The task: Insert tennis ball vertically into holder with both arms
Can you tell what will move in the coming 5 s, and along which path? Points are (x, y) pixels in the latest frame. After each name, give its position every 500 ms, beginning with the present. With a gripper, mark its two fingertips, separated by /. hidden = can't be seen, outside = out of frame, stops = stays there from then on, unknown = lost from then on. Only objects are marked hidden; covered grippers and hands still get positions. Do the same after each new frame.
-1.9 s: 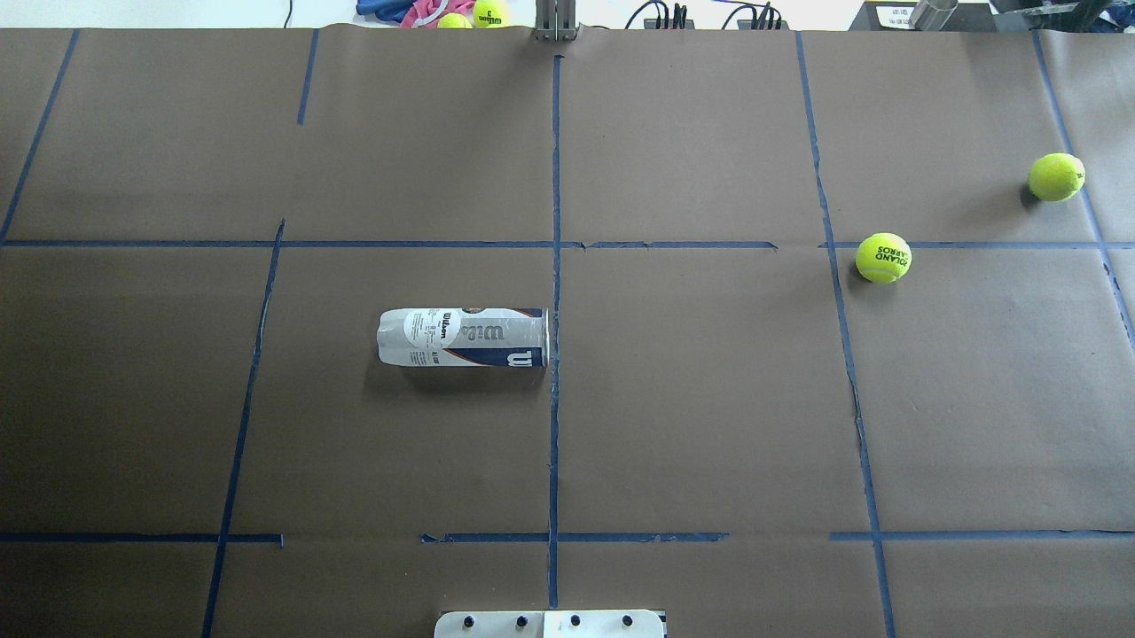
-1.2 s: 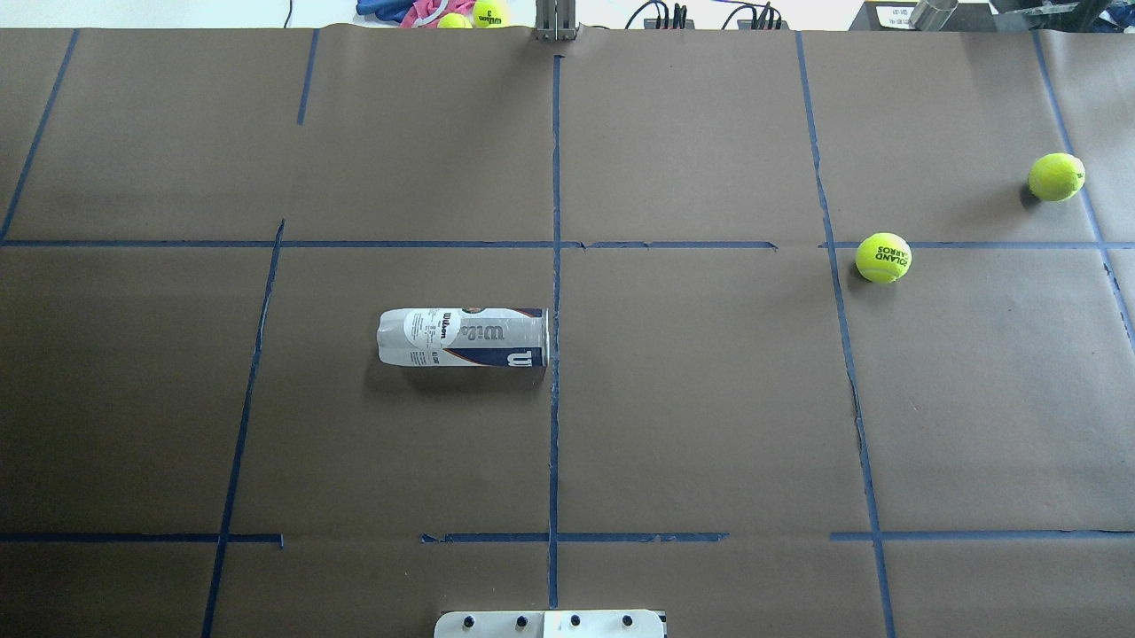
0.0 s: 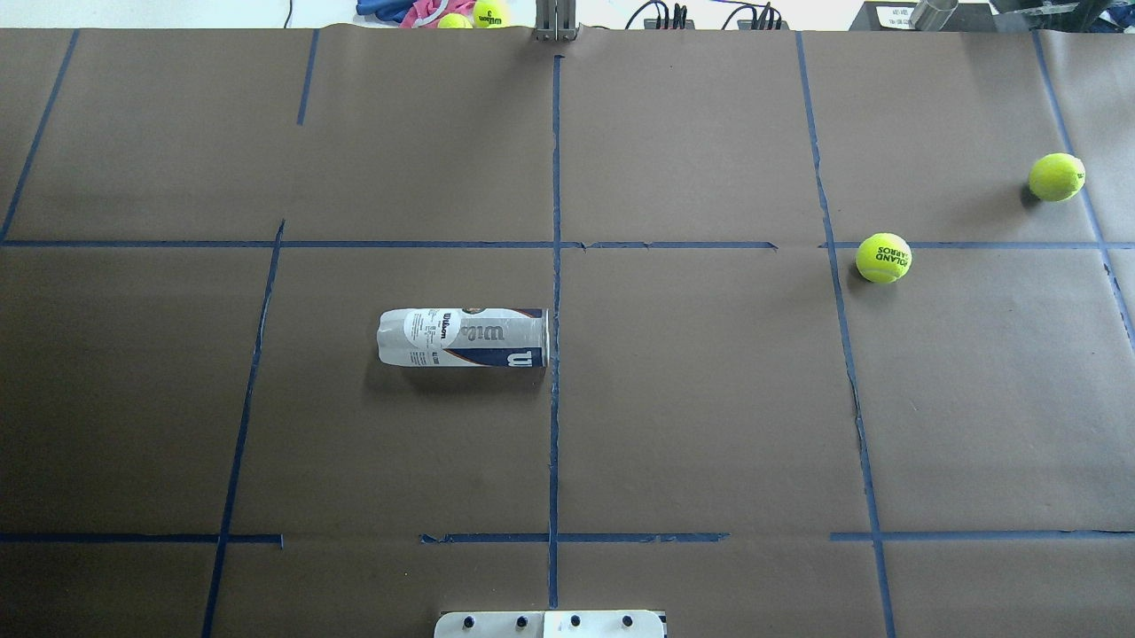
robot's left gripper: outside (132, 234)/(176, 283) (325, 282)/(357, 348) (452, 312)/(471, 384) (511, 283)/(519, 353) (525, 291)/(528, 359) (524, 301)/(526, 367) (528, 309)/(530, 373) (524, 305)/(525, 369) (517, 307)/(518, 371) (515, 310)/(516, 369)

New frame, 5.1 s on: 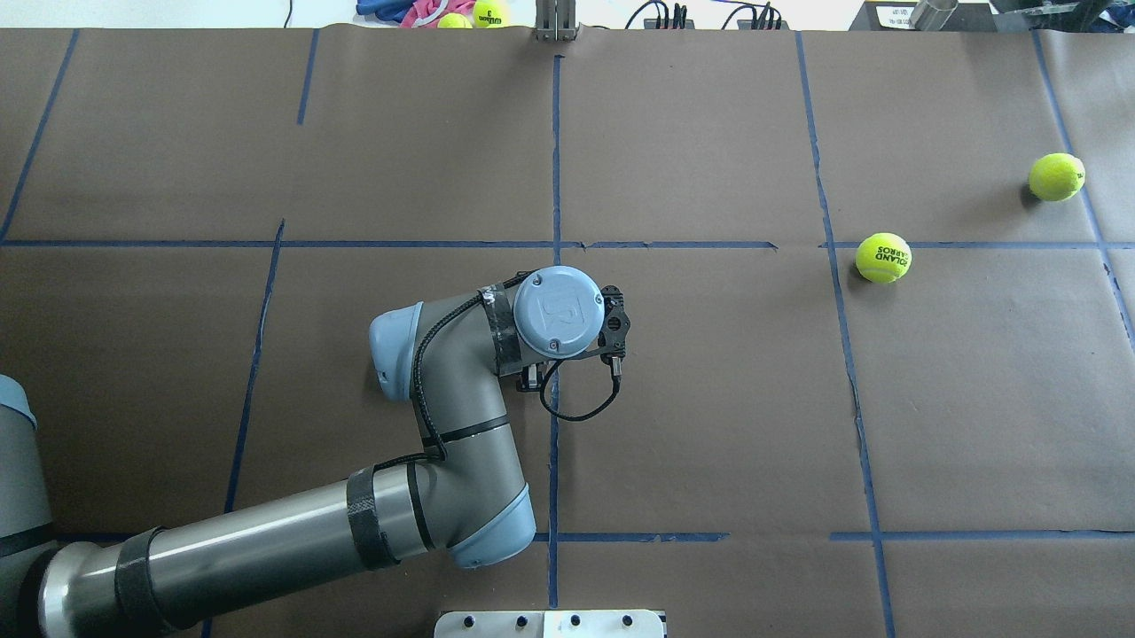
tennis ball can: hidden hidden (544, 282) (563, 265) (579, 243) (574, 275) (560, 303) (546, 320) stops
robot's left gripper: (516, 310)/(517, 367) (522, 306)/(524, 355) (561, 242)/(571, 297) (599, 184)/(633, 238) (584, 177)/(630, 221) (565, 215)/(611, 253) (553, 248)/(597, 286) (540, 265)/(582, 304) stops
robot's right gripper: outside outside outside outside outside (1069, 240)/(1122, 224) (984, 220)/(1043, 206) (913, 228)/(973, 216) (872, 246)/(933, 234) (857, 271)/(917, 256) (849, 264)/(908, 248)

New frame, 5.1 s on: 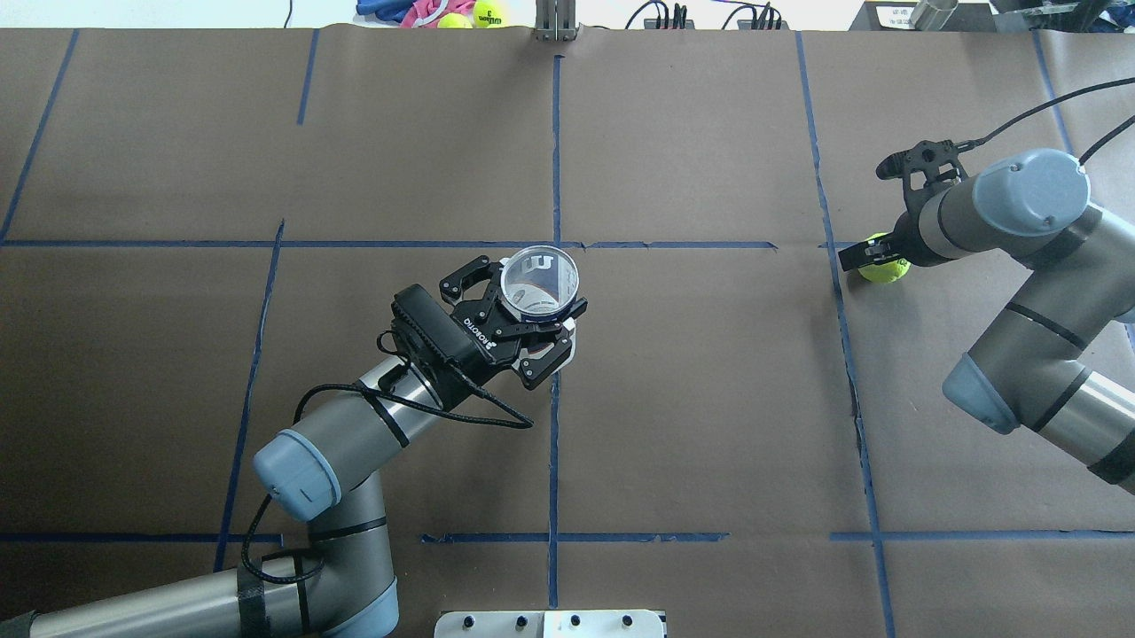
tennis ball can: (543, 312) (543, 312) (543, 321) (544, 330) (544, 338) (546, 344) (551, 353) stops
yellow tennis ball: (883, 257) (883, 257) (836, 243) (788, 229) (720, 224) (630, 258) (589, 288) (575, 303) (566, 312) (559, 315) (554, 331)
robot's left gripper: (538, 258)/(582, 300) (537, 257)/(582, 300) (536, 259)/(580, 302) (540, 273)/(584, 316) (539, 285)/(583, 327) (544, 292)/(588, 334) (548, 298)/(592, 340) stops
robot's right gripper: (848, 263)/(907, 247) (850, 264)/(905, 249) (849, 262)/(893, 251) (800, 232)/(845, 224) (681, 220)/(735, 223) (584, 248)/(643, 258) (552, 283)/(611, 291) (535, 308)/(595, 314) (527, 313)/(588, 318) (524, 312)/(584, 318) (513, 307)/(586, 316)

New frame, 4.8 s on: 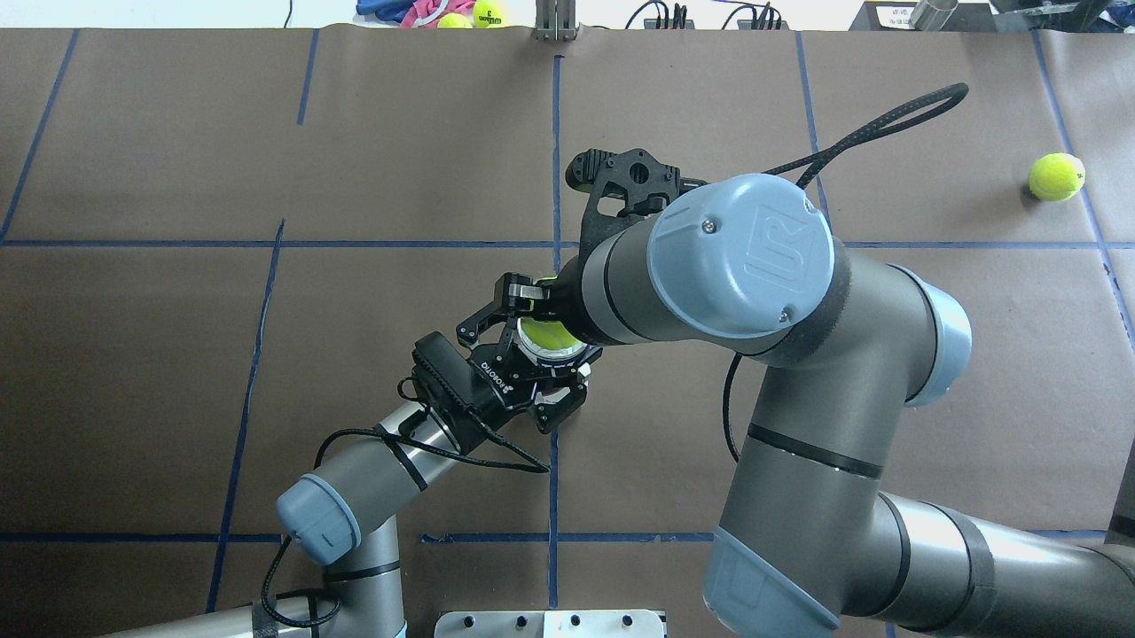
yellow tennis ball: (555, 314) (554, 349) (553, 366) (555, 372) stops
robot's left gripper: (551, 300)/(597, 345) (550, 300)/(596, 345) (550, 299)/(596, 345) (545, 299)/(598, 351) (548, 310)/(601, 363) stops
robot's right gripper: (520, 309)/(581, 316) (513, 305)/(589, 315) (572, 259)/(650, 269) (687, 196)/(761, 197) (772, 163)/(843, 156) (884, 142)/(951, 129) (966, 139)/(1027, 124) (1022, 161)/(1083, 143) (1031, 172)/(1094, 152) (1029, 179)/(1091, 157) (1021, 192)/(1081, 169)

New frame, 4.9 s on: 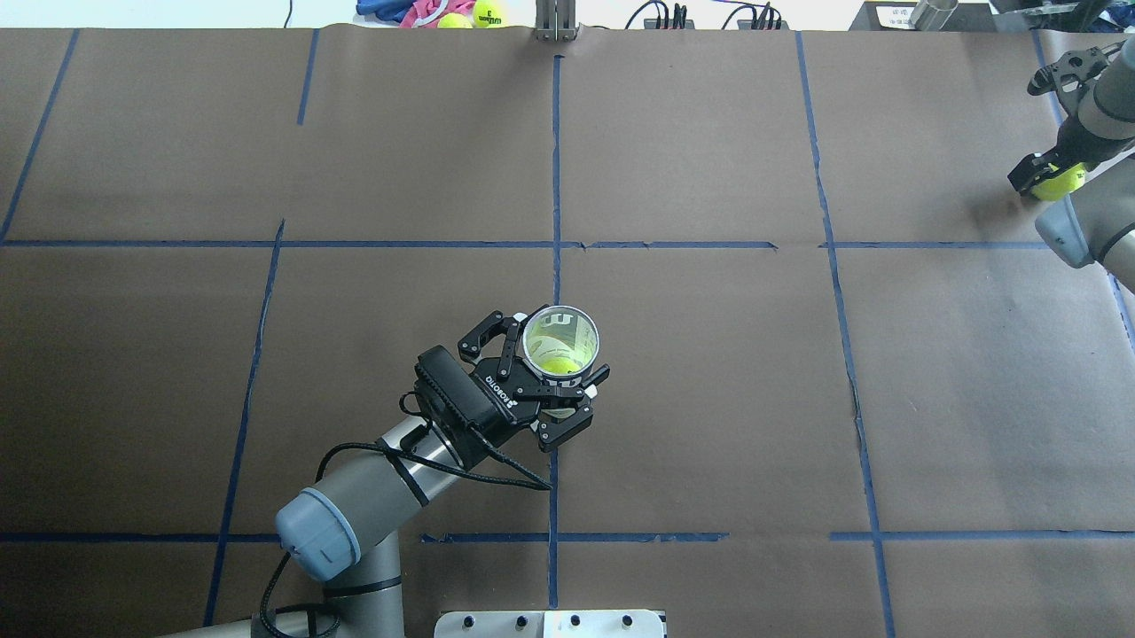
yellow tennis ball: (1057, 175) (1057, 177) (1000, 172) (942, 167) (862, 181) (721, 248) (580, 315) (555, 321) (557, 339) (559, 358) (558, 360)
robot's right gripper: (1021, 191)/(1082, 168) (1023, 190)/(1077, 168) (1011, 161)/(1054, 144) (959, 127)/(1005, 114) (813, 192)/(862, 193) (645, 269)/(699, 282) (540, 304)/(598, 321) (519, 306)/(577, 323) (519, 304)/(587, 324) (513, 300)/(597, 325) (513, 299)/(598, 324)

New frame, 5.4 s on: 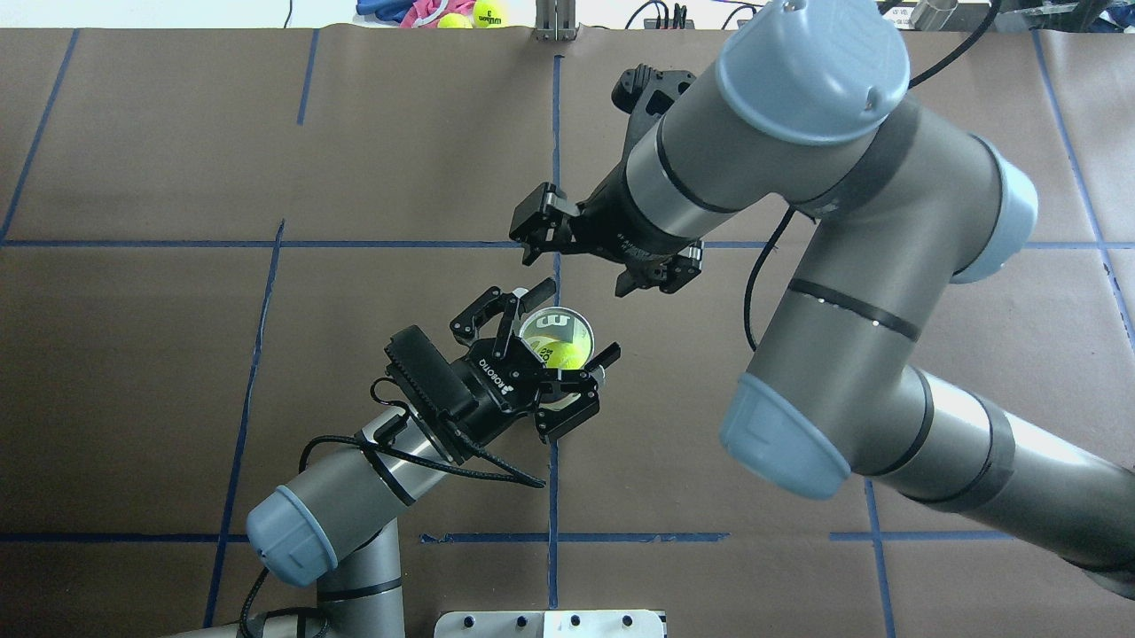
robot's left gripper: (556, 286)/(615, 344) (546, 278)/(605, 336) (484, 213)/(545, 262) (405, 127)/(471, 160) (328, 102)/(394, 132) (233, 94)/(296, 123) (127, 89)/(189, 116) outside/(50, 138) outside outside outside
robot's right gripper: (533, 253)/(617, 282) (646, 127)/(725, 171) (801, 80)/(876, 114) (856, 84)/(931, 104) (931, 113)/(1004, 117) (1012, 153)/(1081, 147) (1085, 165)/outside (1133, 189)/outside outside outside outside

